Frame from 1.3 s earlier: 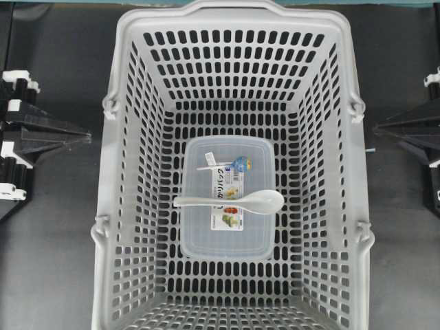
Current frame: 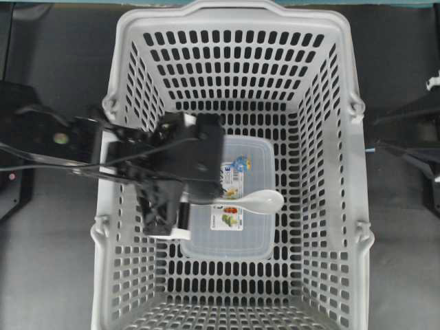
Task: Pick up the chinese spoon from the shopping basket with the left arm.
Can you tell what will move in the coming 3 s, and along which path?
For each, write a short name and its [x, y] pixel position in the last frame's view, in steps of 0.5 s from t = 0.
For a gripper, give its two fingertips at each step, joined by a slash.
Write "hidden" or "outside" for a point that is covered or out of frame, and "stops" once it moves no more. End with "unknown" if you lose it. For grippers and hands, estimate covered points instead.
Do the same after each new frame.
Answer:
white chinese spoon: [230, 202] [230, 202] [230, 202] [230, 205] [234, 190] stops
robot's left gripper: [222, 190]/[222, 196] [229, 187]/[226, 232] [227, 198]/[226, 223] [233, 199]/[233, 210] [240, 180]/[240, 194] [234, 178]/[234, 192] [236, 181]/[235, 194]
robot's right gripper: [403, 142]/[400, 104] [411, 148]/[407, 92] [415, 146]/[410, 91] [415, 143]/[411, 87] stops

